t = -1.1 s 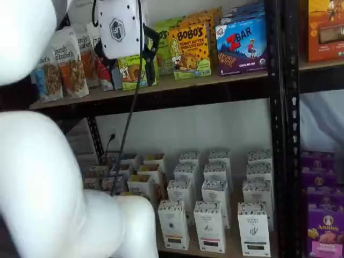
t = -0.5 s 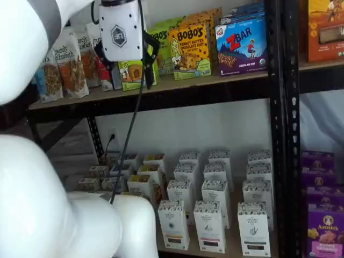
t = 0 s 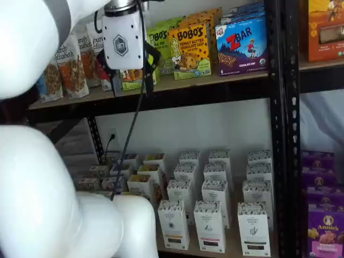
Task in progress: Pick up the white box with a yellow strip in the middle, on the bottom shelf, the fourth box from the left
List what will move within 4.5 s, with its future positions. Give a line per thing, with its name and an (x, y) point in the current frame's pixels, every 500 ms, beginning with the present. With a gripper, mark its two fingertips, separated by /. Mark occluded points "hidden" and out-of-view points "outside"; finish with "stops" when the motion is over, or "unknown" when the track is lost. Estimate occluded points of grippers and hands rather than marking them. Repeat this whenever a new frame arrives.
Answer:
gripper: (117, 89)/(148, 91) (117, 106)/(146, 108) (126, 126)/(153, 125) (132, 139)/(157, 137) (133, 148)/(156, 145) (136, 156)/(158, 154) (142, 166)/(163, 165) (147, 179)/(167, 178) (147, 192)/(166, 192) (147, 201)/(165, 201)

